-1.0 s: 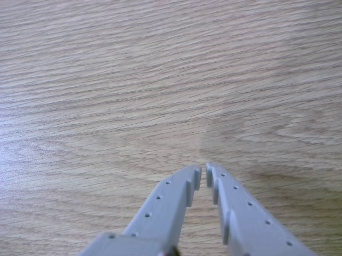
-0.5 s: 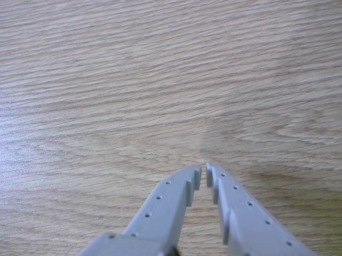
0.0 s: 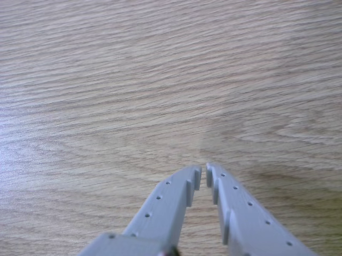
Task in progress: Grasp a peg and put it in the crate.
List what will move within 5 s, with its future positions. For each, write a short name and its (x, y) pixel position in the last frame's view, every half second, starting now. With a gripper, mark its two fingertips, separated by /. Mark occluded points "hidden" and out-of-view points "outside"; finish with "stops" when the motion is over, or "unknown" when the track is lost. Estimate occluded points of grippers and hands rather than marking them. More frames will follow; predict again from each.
blue clothes peg: hidden hidden hidden (65, 131) (156, 119) (170, 142) (167, 174) (173, 176) (189, 174) (197, 177) (196, 177)
gripper: (199, 167)/(208, 165) (199, 167)/(208, 165) (199, 167)/(208, 165) (199, 169)/(209, 166) (199, 167)/(208, 164) (188, 166)/(208, 164) (161, 164)/(209, 165) (150, 163)/(209, 165) (170, 164)/(209, 165) (184, 165)/(209, 165) (184, 165)/(209, 165)

